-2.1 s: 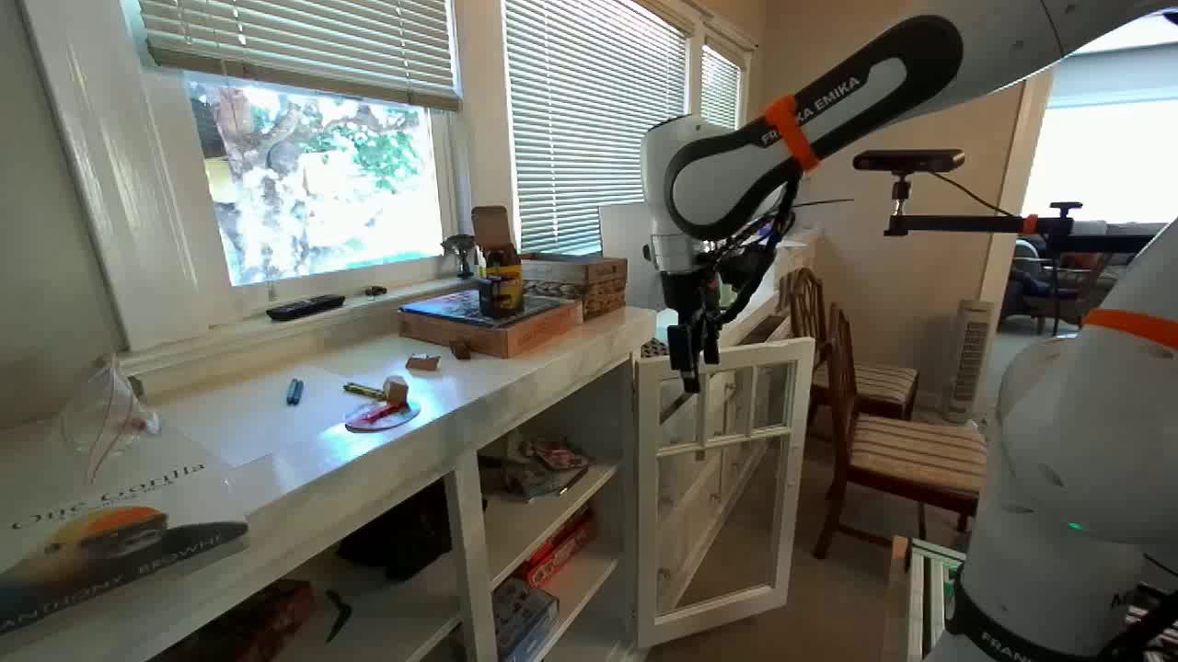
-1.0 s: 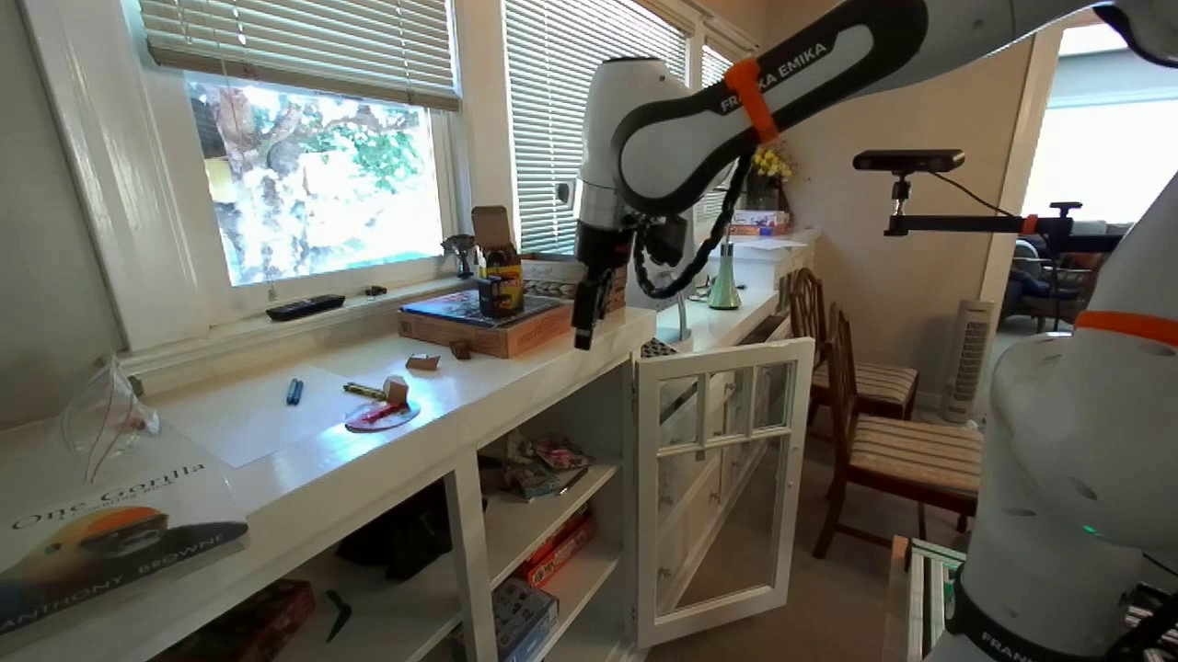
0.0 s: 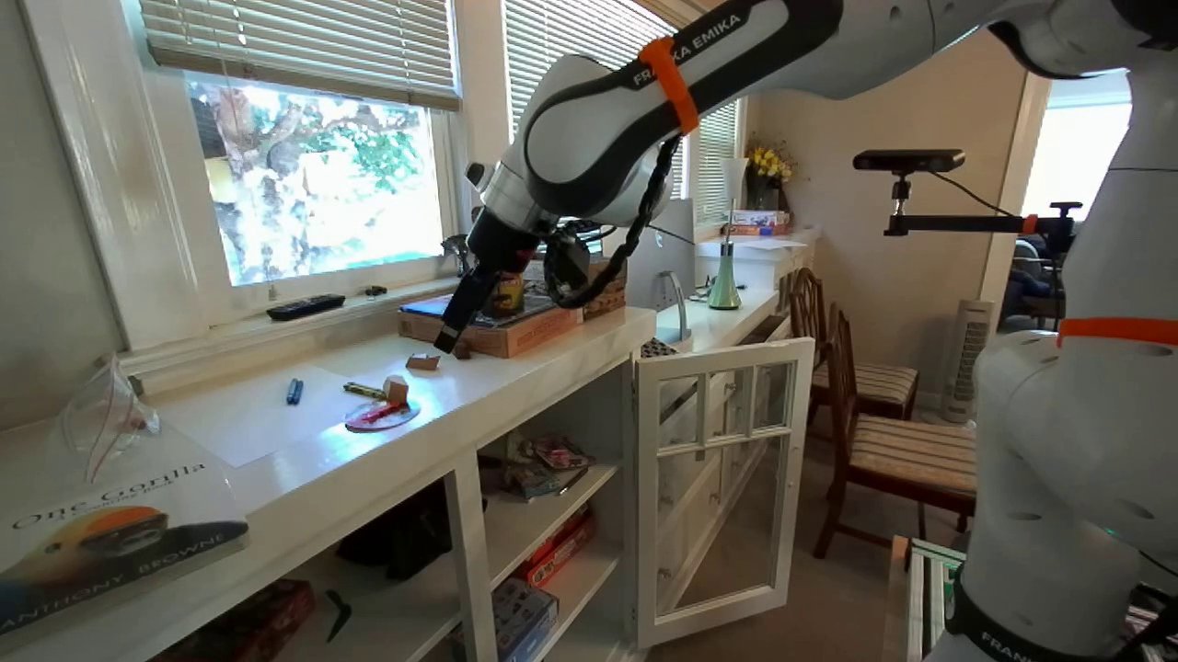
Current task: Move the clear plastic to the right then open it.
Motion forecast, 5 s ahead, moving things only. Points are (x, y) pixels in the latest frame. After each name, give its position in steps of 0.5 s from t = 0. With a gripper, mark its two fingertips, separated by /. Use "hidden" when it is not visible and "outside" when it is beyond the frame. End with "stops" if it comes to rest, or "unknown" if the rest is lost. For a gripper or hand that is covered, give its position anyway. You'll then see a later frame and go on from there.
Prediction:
gripper: (464, 323)/(444, 350) (464, 323)/(445, 350) (460, 329)/(427, 350) (408, 340)/(367, 359) (353, 350)/(305, 369) (306, 364)/(250, 379) (257, 390)/(199, 408) (228, 406)/(169, 425) (198, 415)/(135, 435) (174, 426)/(108, 448) (158, 430)/(89, 453)

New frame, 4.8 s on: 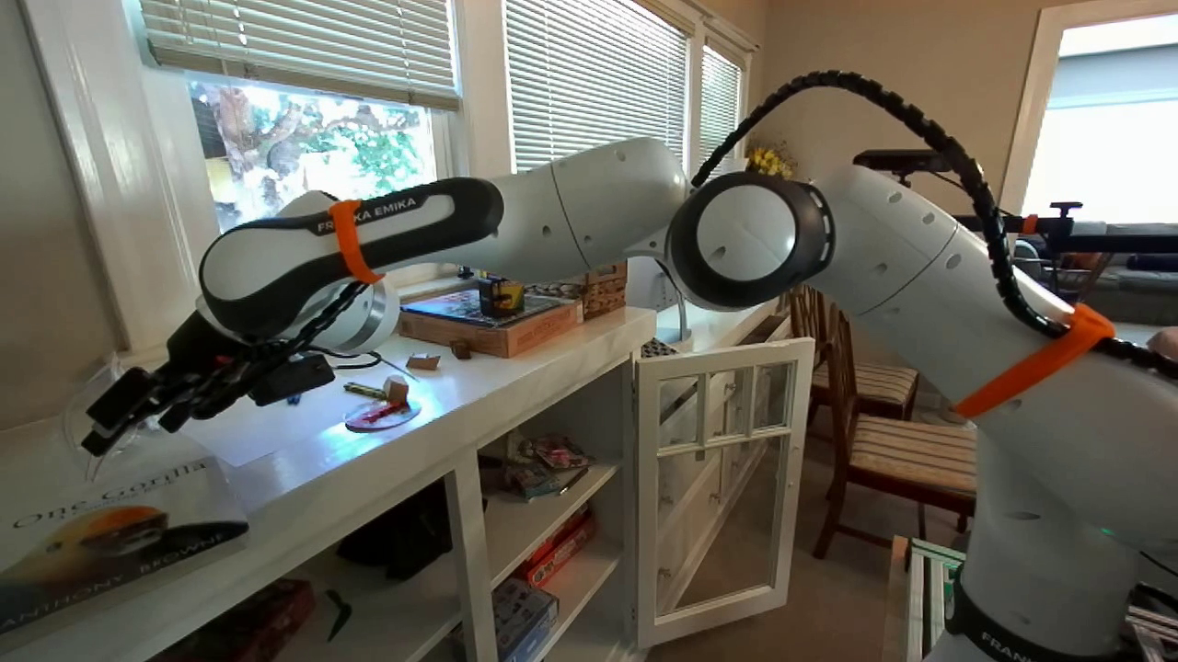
clear plastic zip bag: (107, 416) (102, 417) (98, 419) (94, 418) (91, 415) (107, 405) (134, 404) (158, 406) (176, 400) (199, 401) (232, 408)
gripper: (165, 428)/(97, 451) (150, 432)/(79, 455) (131, 440)/(85, 456) (103, 435)/(100, 436) (103, 424)/(102, 424) (137, 410)/(136, 410) (169, 405)/(168, 405) (201, 406)/(200, 406) (223, 393)/(222, 394) (248, 393)/(247, 393) (269, 400)/(268, 400)

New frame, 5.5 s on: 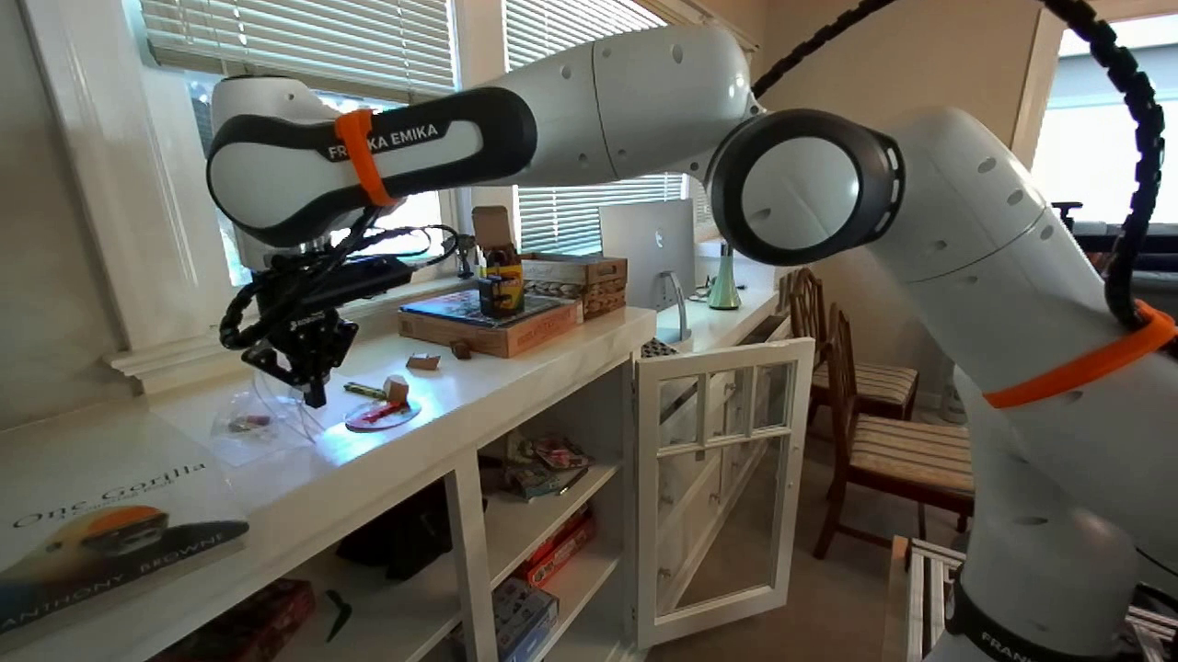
clear plastic zip bag: (265, 416) (306, 413) (338, 402) (337, 397) (319, 402) (299, 398) (274, 396) stops
gripper: (320, 402)/(319, 402) (355, 393)/(355, 393) (386, 379)/(386, 380) (383, 374)/(383, 375) (364, 376)/(364, 377) (361, 376)/(350, 383) (360, 353)/(314, 378) (366, 333)/(307, 364) (359, 318)/(299, 348) (316, 330)/(250, 355) (280, 359)/(253, 370)

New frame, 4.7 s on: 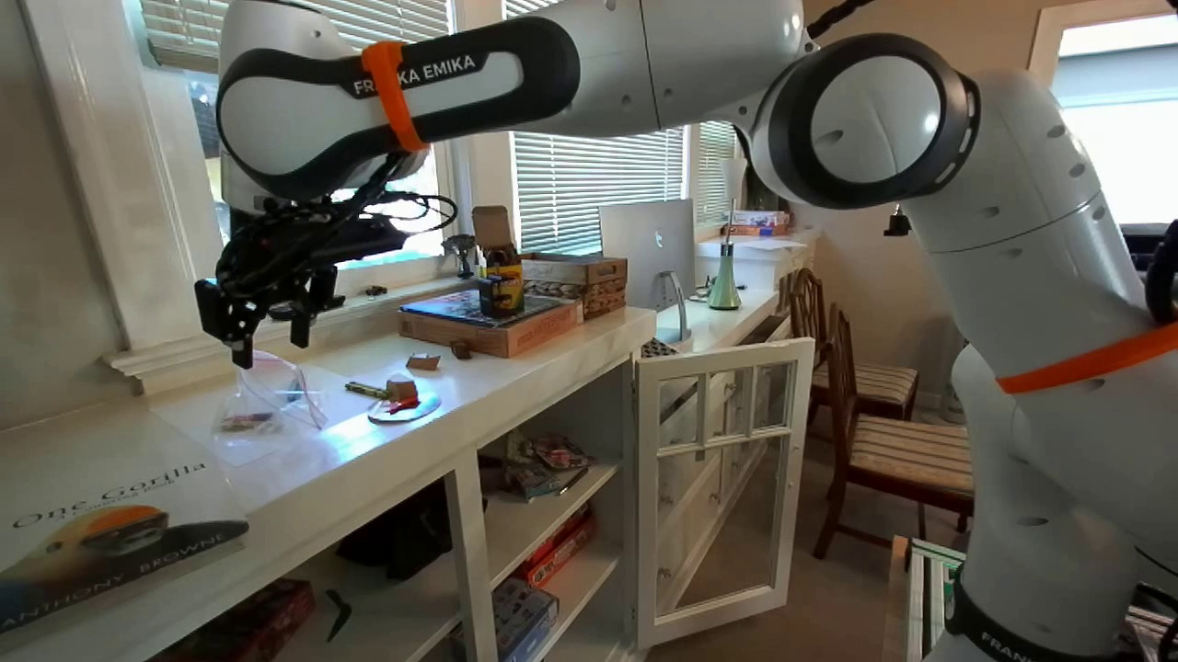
gripper: (301, 342)/(248, 362) (275, 365)/(261, 371) (279, 369)/(278, 369) (281, 375)/(280, 375) (270, 385)/(269, 385) (286, 376)/(253, 391) (302, 362)/(238, 391) (303, 362)/(240, 390) (288, 376)/(258, 389) (265, 382)/(264, 382) (270, 379)/(257, 385)

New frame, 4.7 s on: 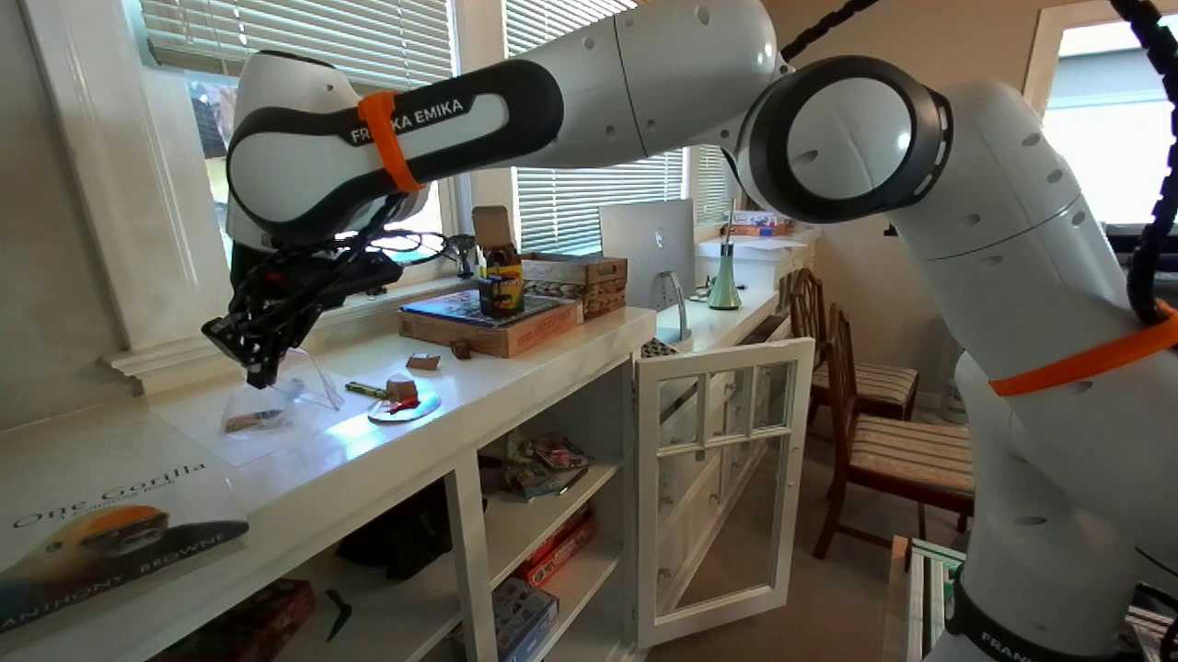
gripper: (268, 380)/(260, 383) (278, 372)/(247, 386) (261, 367)/(259, 368) (257, 354)/(257, 354) (257, 350)/(255, 351) (264, 350)/(263, 350) (290, 351)/(290, 352) (303, 365)/(302, 365) (291, 370)/(291, 370) (288, 372)/(288, 373) (292, 367)/(273, 380)

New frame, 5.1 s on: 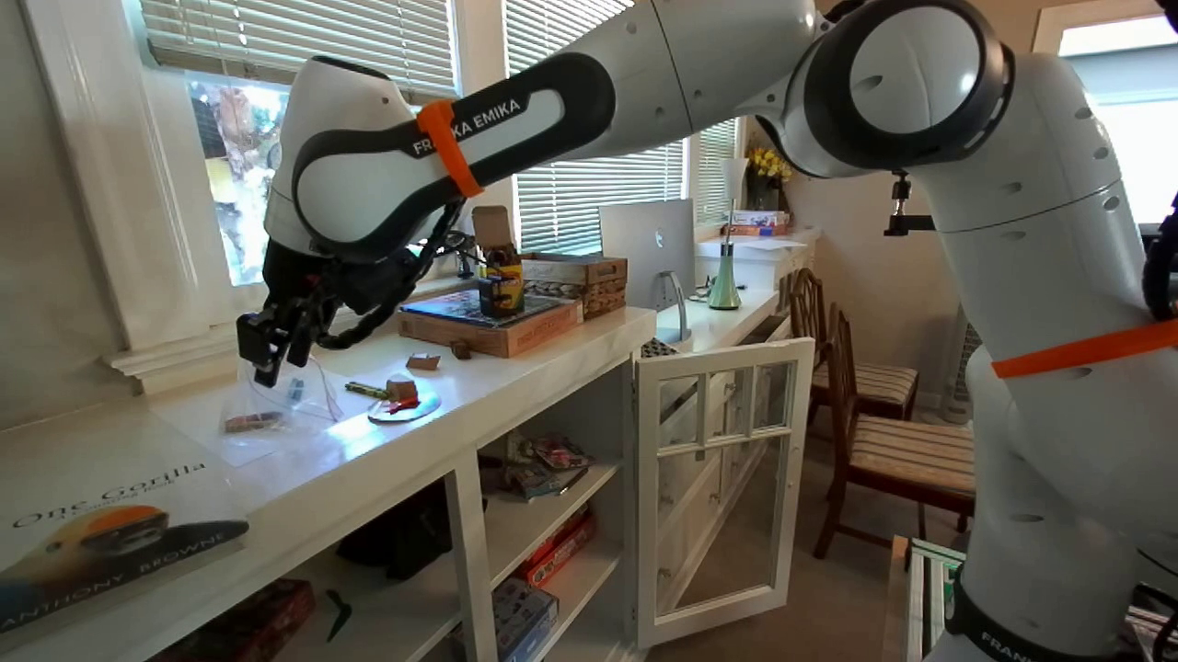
gripper: (296, 364)/(269, 381) (310, 350)/(260, 382) (307, 350)/(258, 381) (274, 348)/(250, 360) (289, 354)/(288, 354) (311, 364)/(311, 364) (316, 375)/(316, 375) (304, 372)/(303, 373) (293, 378)/(293, 378) (305, 370)/(283, 384) (320, 356)/(271, 386)

